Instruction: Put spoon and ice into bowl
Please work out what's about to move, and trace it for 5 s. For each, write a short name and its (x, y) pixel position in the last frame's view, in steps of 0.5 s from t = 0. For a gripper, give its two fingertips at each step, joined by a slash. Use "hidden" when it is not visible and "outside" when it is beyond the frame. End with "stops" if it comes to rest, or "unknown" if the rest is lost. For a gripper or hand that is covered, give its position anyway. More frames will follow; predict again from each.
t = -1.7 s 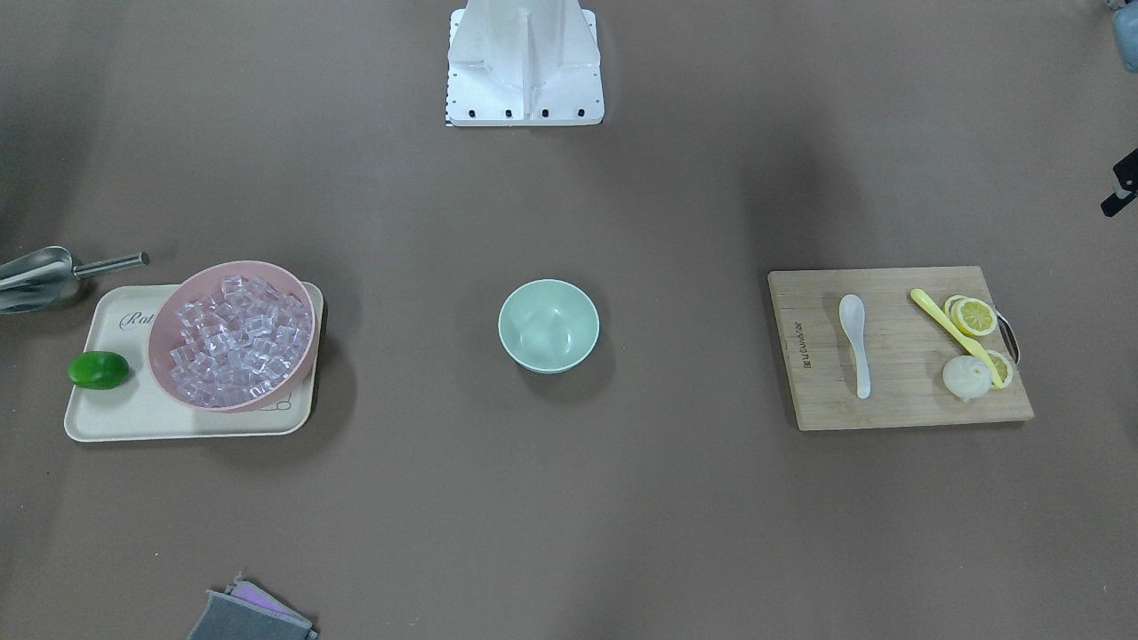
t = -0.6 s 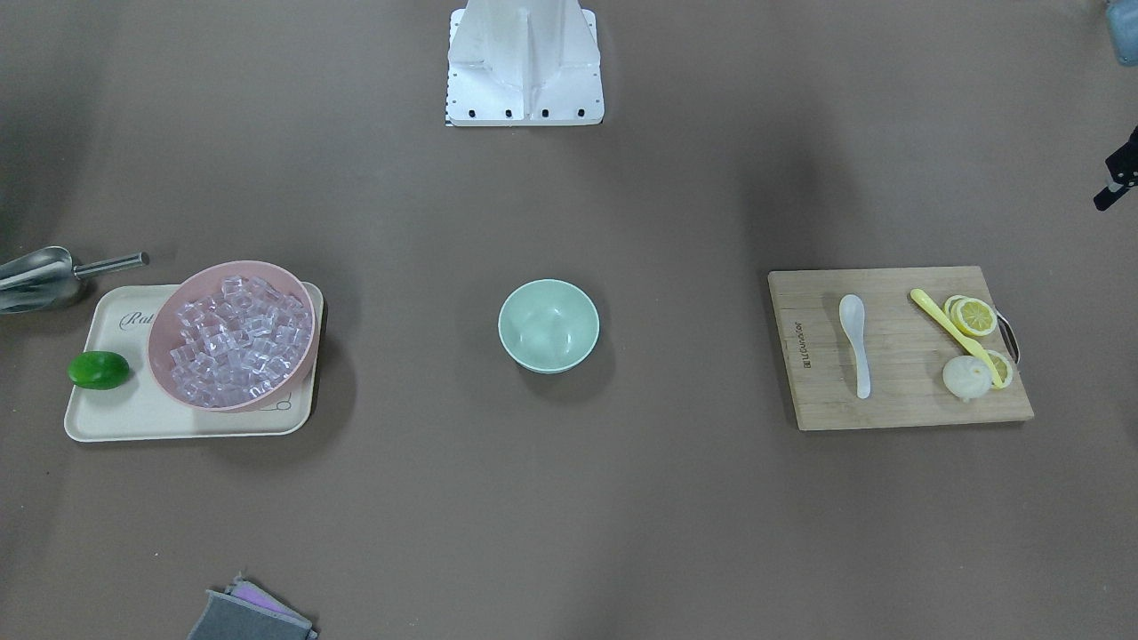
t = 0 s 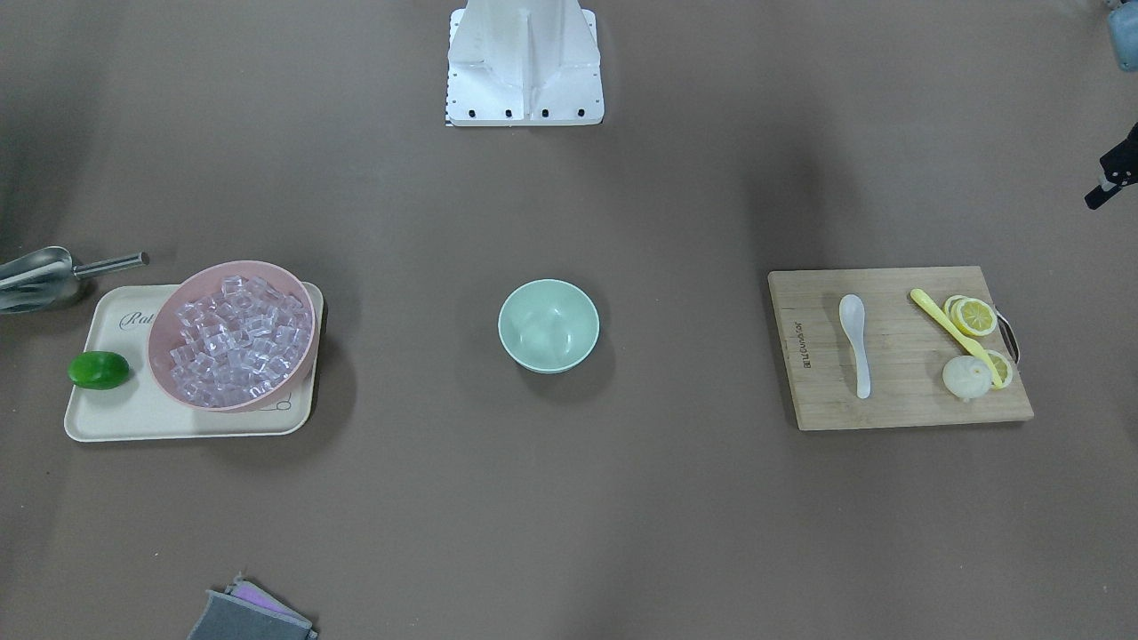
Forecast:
white spoon: (855, 340) (855, 340) (855, 340) (855, 340) (855, 340) (855, 340) (855, 340) (855, 340) (855, 340) (816, 337) (761, 334)
robot's left gripper: outside/(1093, 206) outside/(1092, 210) (1118, 271)/(1054, 255) (1012, 324)/(950, 315) (937, 356)/(878, 348) (899, 361)/(848, 354) (884, 358)/(838, 352) (881, 359)/(843, 354) (873, 358)/(843, 355) (861, 358)/(850, 356) (813, 359)/(801, 358)
robot's right gripper: outside outside outside (122, 348)/(58, 361) (250, 352)/(189, 364) (276, 347)/(210, 366) (260, 336)/(190, 368) (267, 334)/(194, 367) (279, 337)/(207, 370) stops

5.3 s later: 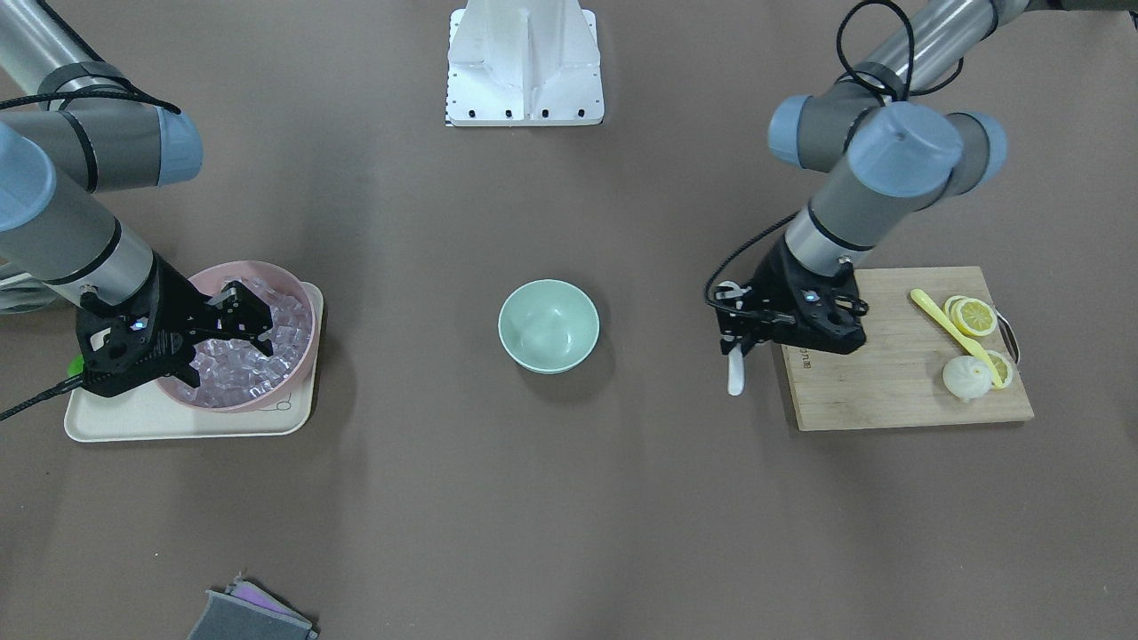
white spoon: (733, 332) (655, 322) (577, 312) (556, 323) (550, 341) stops
clear ice cube: hidden hidden (217, 332) (217, 332) (217, 332) (217, 332) (217, 332) (217, 332) (229, 326) (296, 321) (421, 323)
robot's left gripper: (738, 351)/(726, 350) (620, 328)/(608, 326) (578, 321)/(565, 319) (551, 333)/(538, 331) (557, 351)/(537, 347) (581, 352)/(520, 340) (584, 352)/(519, 338) (584, 351)/(519, 337) (585, 341)/(518, 324) (689, 311)/(623, 290) (852, 310)/(786, 286)
robot's right gripper: (268, 353)/(200, 381) (244, 353)/(182, 376) (235, 345)/(175, 366) (235, 339)/(176, 360) (239, 330)/(181, 351) (243, 326)/(195, 344) (240, 328)/(202, 342) (232, 330)/(213, 337) (219, 322)/(200, 330) (326, 310)/(307, 317) (505, 314)/(486, 318)

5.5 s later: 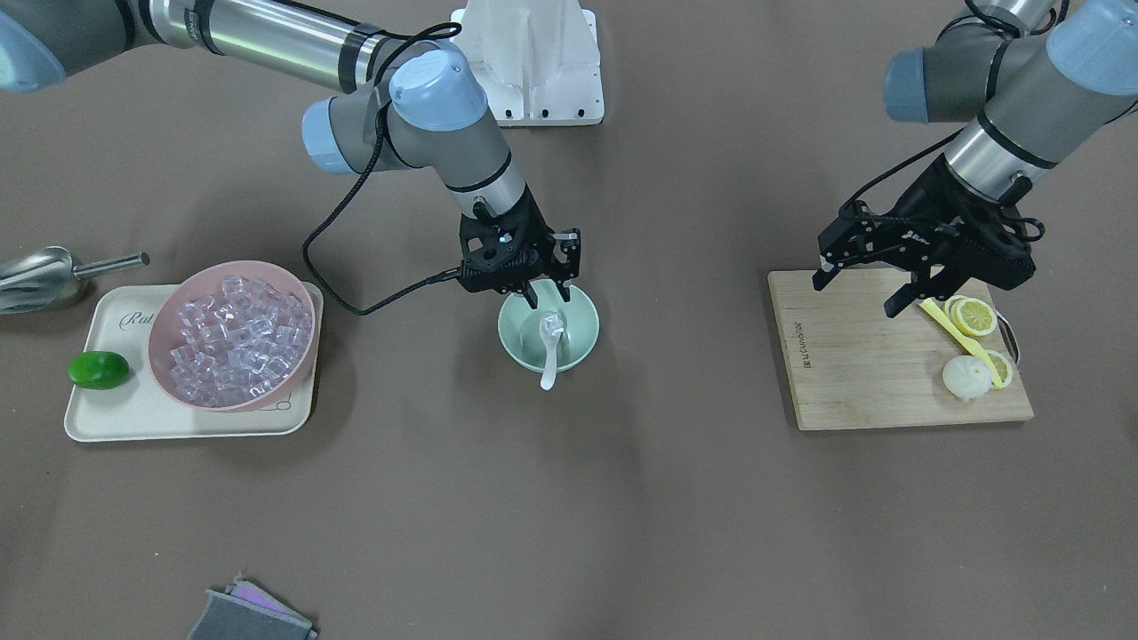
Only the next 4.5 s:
robot's left gripper: (884, 312)/(817, 287) (911, 324)/(842, 303) (1009, 326)/(937, 311) (1061, 300)/(991, 288) (1070, 274)/(1000, 266) (1125, 265)/(1048, 250) (1131, 268)/(1055, 251) (1130, 272)/(1053, 255) (1104, 263)/(1033, 242) (1093, 260)/(1025, 237)
robot's right gripper: (565, 305)/(542, 310) (515, 297)/(450, 311) (226, 347)/(150, 363) outside outside outside outside outside outside outside

